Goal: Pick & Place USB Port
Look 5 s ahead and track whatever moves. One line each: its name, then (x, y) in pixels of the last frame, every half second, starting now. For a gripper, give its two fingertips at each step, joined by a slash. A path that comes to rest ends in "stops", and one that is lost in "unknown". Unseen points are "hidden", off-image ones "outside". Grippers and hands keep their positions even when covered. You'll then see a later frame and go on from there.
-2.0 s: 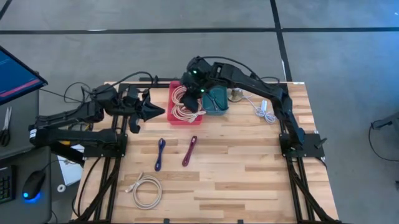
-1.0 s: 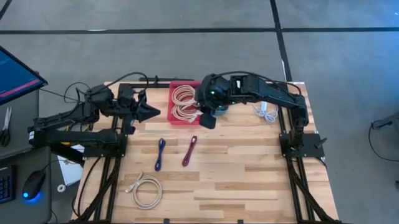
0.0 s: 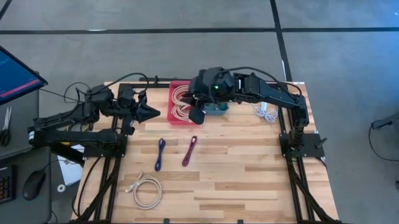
robot's left gripper: (160, 113)/(160, 113) (160, 113)/(160, 113) (160, 113)/(160, 113) (160, 114)/(160, 115) (164, 117)/(164, 118) (181, 124)/(182, 126) (187, 139)/(189, 143) (188, 143)/(191, 146) (190, 145)/(193, 147) (190, 147)/(193, 149) (193, 147)/(193, 147)
robot's right gripper: (182, 100)/(183, 97) (195, 109)/(196, 107) (202, 108)/(202, 108) (221, 112)/(221, 112) (229, 114)/(229, 114) (234, 113)/(234, 113) stops

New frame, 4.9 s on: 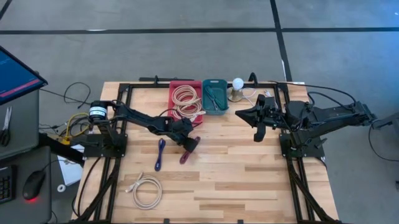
maroon USB cable: (190, 151) (192, 133) (193, 111) (203, 95) (211, 92) (212, 91) (210, 91) (212, 94) (213, 97) stops
robot's left gripper: (192, 147)/(193, 147) (196, 138)/(196, 138) (191, 97)/(191, 97) (208, 90)/(208, 90) (213, 89)/(213, 89) (211, 84)/(211, 84) (211, 86)/(211, 87) (211, 90)/(212, 90) (210, 83)/(212, 84) (194, 95)/(194, 96) (167, 119)/(167, 119)
robot's right gripper: (236, 112)/(236, 112) (244, 109)/(244, 109) (245, 108)/(245, 108) stops

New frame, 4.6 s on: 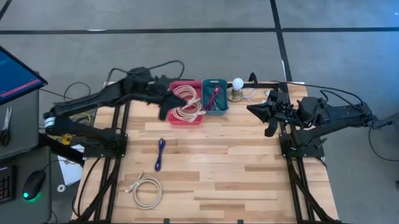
blue USB cable: (160, 154) (160, 154) (160, 154) (160, 154) (160, 154) (160, 154) (160, 154) (159, 154) (160, 152) (166, 145) (174, 124)
robot's left gripper: (187, 102)/(187, 103) (165, 124)/(165, 124) (162, 141)/(162, 141) (149, 144)/(150, 145) (157, 144)/(163, 147) (158, 146)/(165, 149) (157, 147)/(163, 149) (160, 147)/(163, 148) (162, 147)/(163, 148) (171, 140)/(171, 140) (177, 114)/(178, 114)

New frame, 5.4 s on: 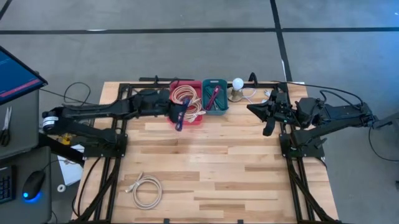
blue USB cable: (183, 114) (196, 104) (209, 94) (216, 93) (212, 86) (212, 88) (212, 90) (211, 91) (214, 98) stops
robot's left gripper: (186, 106)/(187, 107) (202, 95)/(202, 95) (211, 88)/(212, 89) (219, 86)/(219, 87) (214, 81)/(215, 82) (214, 84)/(215, 85) (213, 85)/(214, 86) (213, 85)/(215, 86) (213, 86)/(216, 88) (217, 81)/(219, 83) (196, 81)/(196, 84)

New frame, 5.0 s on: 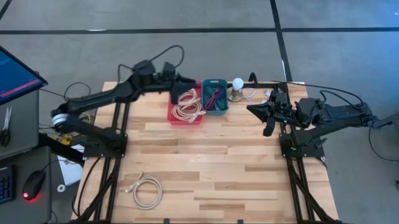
robot's left gripper: (196, 81)/(196, 84) (173, 97)/(172, 100) (161, 103)/(159, 107) (156, 131)/(152, 135) (158, 149)/(155, 153) (158, 167)/(156, 172) (154, 168)/(152, 172) (151, 176)/(149, 180) (152, 180)/(151, 184) (158, 180)/(157, 184) (156, 180)/(155, 184)
robot's right gripper: (247, 107)/(247, 107) (247, 106)/(247, 106) (247, 107)/(247, 107) (243, 110)/(243, 110) (243, 113)/(243, 113) (243, 113)/(243, 113) (243, 111)/(243, 111) (243, 117)/(243, 117) stops

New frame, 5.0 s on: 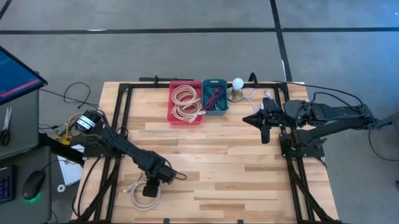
coiled beige cable: (144, 193) (148, 195) (157, 189) (168, 176) (184, 134) (186, 103) (188, 99) (189, 103) stops
robot's left gripper: (156, 180)/(155, 184) (158, 181)/(157, 185) (158, 183)/(158, 183) (165, 162)/(165, 162) (174, 120)/(175, 120) (173, 90)/(173, 90) (179, 93)/(179, 93) (180, 95)/(181, 95) (179, 92)/(182, 94) (178, 91)/(179, 93) (162, 96)/(163, 98)
robot's right gripper: (243, 119)/(243, 119) (243, 119)/(243, 119) (243, 119)/(243, 119) (250, 111)/(250, 111) (254, 107)/(254, 107) (254, 107)/(254, 107) (254, 108)/(254, 108) (254, 108)/(254, 108) (254, 108)/(254, 108) (263, 104)/(263, 104) (271, 102)/(271, 102)

